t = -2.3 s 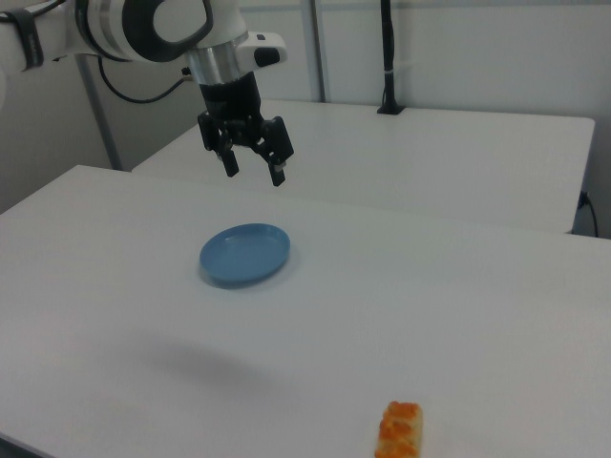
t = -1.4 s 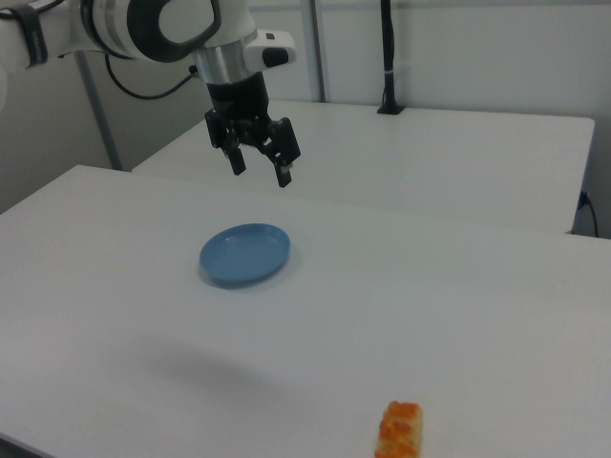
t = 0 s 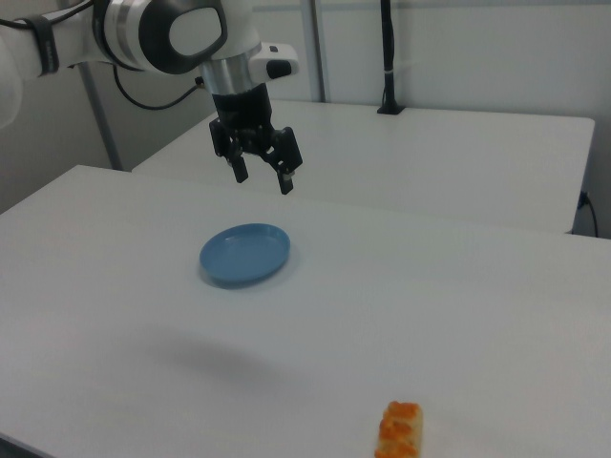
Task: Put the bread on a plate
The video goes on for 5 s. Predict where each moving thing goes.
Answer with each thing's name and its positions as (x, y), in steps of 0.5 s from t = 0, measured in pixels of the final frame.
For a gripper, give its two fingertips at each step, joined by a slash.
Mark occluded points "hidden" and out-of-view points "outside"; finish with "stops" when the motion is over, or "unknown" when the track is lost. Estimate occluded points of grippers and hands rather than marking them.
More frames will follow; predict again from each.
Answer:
toasted bread roll: (399, 435) (399, 435) (399, 435) (399, 435) (399, 435) (399, 435) (399, 435) (397, 437) (373, 394) (332, 319) (292, 245)
gripper: (286, 192)/(245, 182) (280, 190)/(239, 181) (281, 191)/(240, 181) (316, 215)/(265, 208) (382, 309)/(321, 297) (416, 397)/(352, 387) (428, 435)/(365, 418) (425, 450)/(367, 428) (408, 440)/(382, 430) (361, 320)/(348, 314) (301, 236)/(294, 231)

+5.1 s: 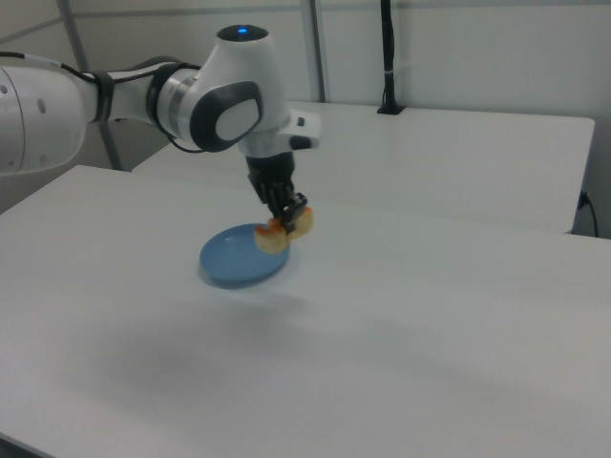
toasted bread roll: (284, 230) (262, 239) (244, 246) (246, 248) stops
gripper: (288, 232)/(281, 227) (250, 250)/(246, 246) (246, 248)/(240, 245) (249, 251)/(243, 249) (254, 253)/(240, 247) (265, 233)/(237, 220) (263, 197)/(236, 183) (246, 181)/(212, 169) (234, 190)/(199, 176) (253, 190)/(211, 182) (253, 195)/(211, 187)

